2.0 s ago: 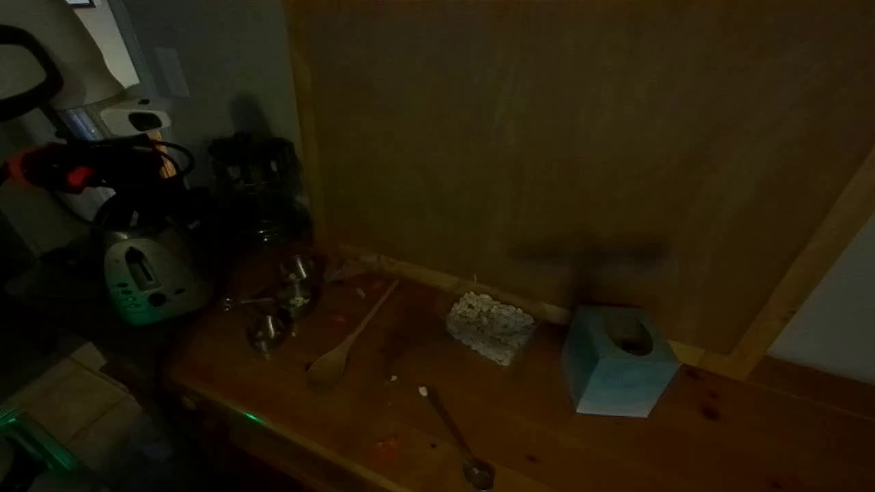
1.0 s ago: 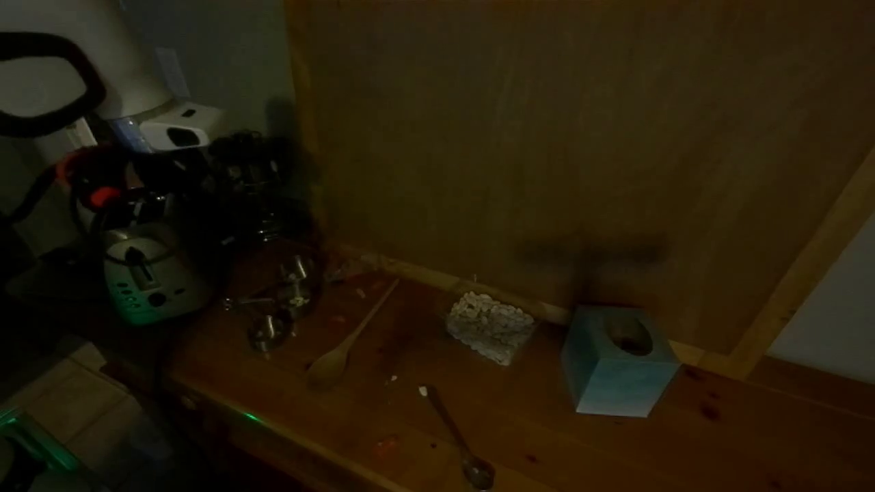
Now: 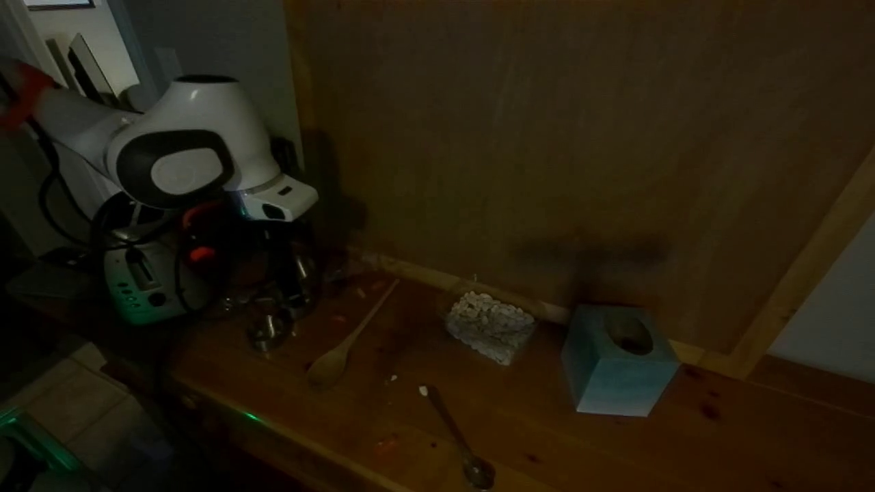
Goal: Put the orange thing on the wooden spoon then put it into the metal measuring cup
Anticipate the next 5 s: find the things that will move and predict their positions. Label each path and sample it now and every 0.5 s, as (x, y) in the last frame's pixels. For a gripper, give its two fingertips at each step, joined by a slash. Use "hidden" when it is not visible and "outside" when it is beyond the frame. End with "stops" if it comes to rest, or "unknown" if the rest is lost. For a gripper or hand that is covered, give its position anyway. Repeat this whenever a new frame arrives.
small orange piece: (339, 318) (339, 318) (339, 318) (339, 318) (339, 318) (341, 317) (340, 322) (337, 334) (335, 347) (335, 363) (333, 367)
gripper: (301, 304)/(294, 275) (314, 323)/(311, 292) (333, 324)/(332, 301) (341, 326)/(342, 305) (345, 325)/(346, 312) (348, 319)/(348, 317) (349, 322)/(349, 320) (335, 330)/(335, 328) (340, 349)/(340, 347) (340, 364)/(341, 362) (337, 370)/(339, 362)

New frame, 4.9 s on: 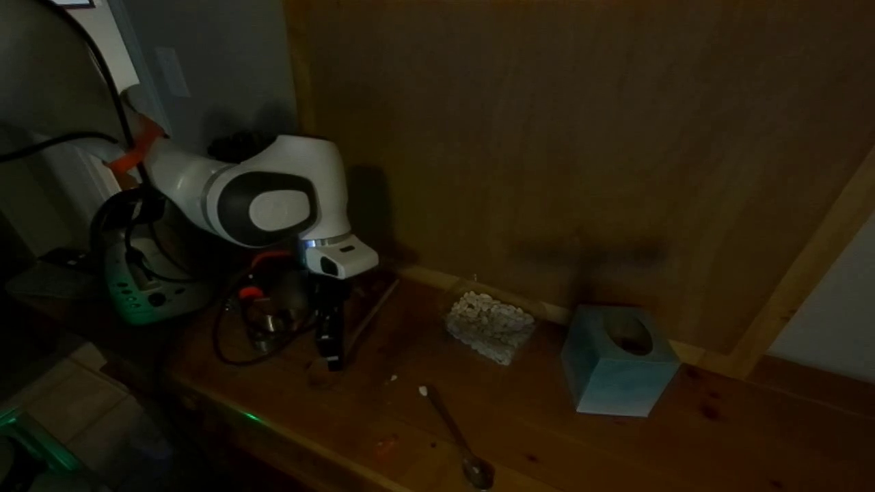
gripper: (338, 369)/(339, 362) (335, 373)/(338, 361) (352, 352)/(352, 325) (363, 326)/(349, 301) (368, 325)/(346, 304) (372, 324)/(343, 306) (382, 318)/(351, 303) (384, 319)/(361, 310) (381, 317)/(372, 313) (381, 315)/(376, 313) (378, 305)/(372, 304)

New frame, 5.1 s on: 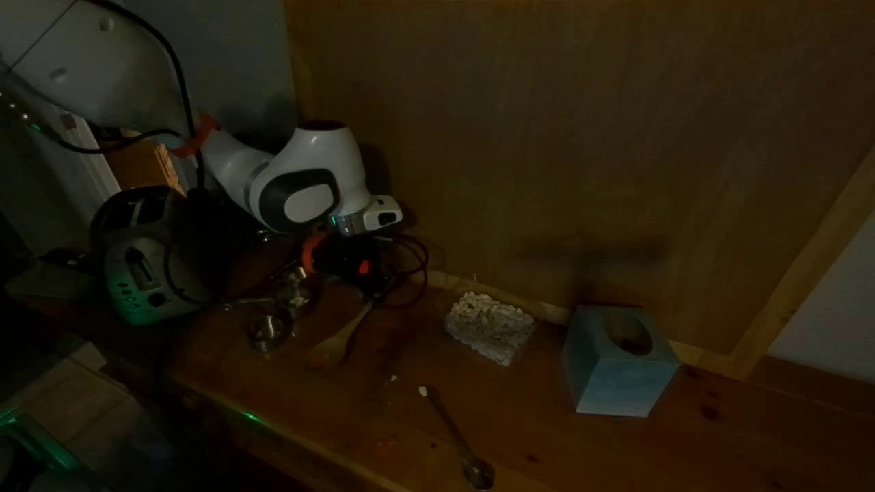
small orange piece: (324, 357) (316, 355) (302, 351) (301, 337) (292, 328) (282, 320) (279, 308) (278, 294) (276, 282) (277, 273) (278, 270)
wooden spoon: (350, 325) (338, 316) (320, 309) (316, 296) (306, 289) (296, 282) (288, 270) (281, 257) (276, 246) (275, 238) (276, 234)
gripper: (377, 303)/(371, 302) (359, 292)/(353, 292) (337, 288)/(330, 288) (333, 275)/(326, 275) (313, 266)/(306, 266) (309, 263)/(302, 264) (293, 248)/(286, 249) (286, 233)/(279, 234) (279, 220)/(272, 221) (278, 208)/(271, 209) (276, 201)/(270, 202)

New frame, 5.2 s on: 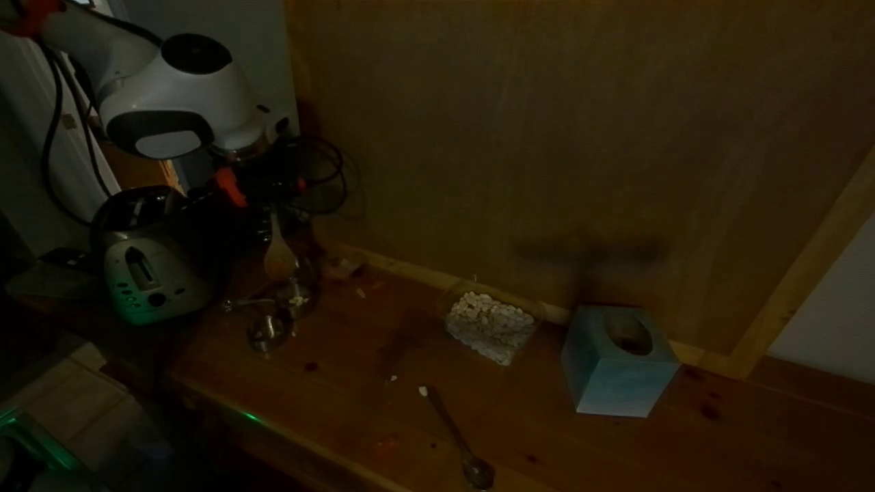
small orange piece: (279, 269) (280, 265) (282, 261) (286, 257) (293, 254) hidden hidden hidden hidden hidden hidden
wooden spoon: (276, 234) (277, 231) (278, 228) (281, 225) (286, 221) (287, 223) (289, 224) (290, 225) (290, 217) (290, 209) (300, 217)
gripper: (278, 199)/(271, 200) (279, 196)/(272, 197) (278, 191)/(271, 191) (277, 184)/(271, 185) (282, 180)/(275, 181) (285, 180)/(278, 181) (284, 181)/(277, 182) (284, 182)/(277, 182) (276, 180)/(269, 180) (277, 170)/(270, 171) (292, 181)/(285, 183)

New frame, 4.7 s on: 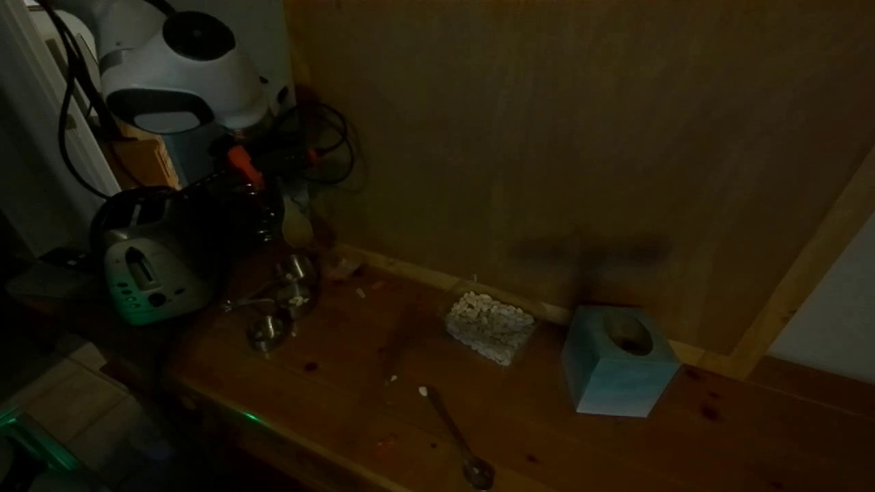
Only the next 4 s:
wooden spoon: (290, 206) (305, 222) (321, 241) (335, 268) (343, 301) (352, 342) (353, 354) (351, 363) (350, 372)
gripper: (281, 168)/(274, 170) (303, 190)/(297, 192) (330, 225)/(323, 227) (343, 249)/(336, 251) (362, 283)/(355, 284) (369, 313)/(362, 313) (373, 327)/(366, 326) (374, 342)/(363, 340) (385, 327)/(350, 323)

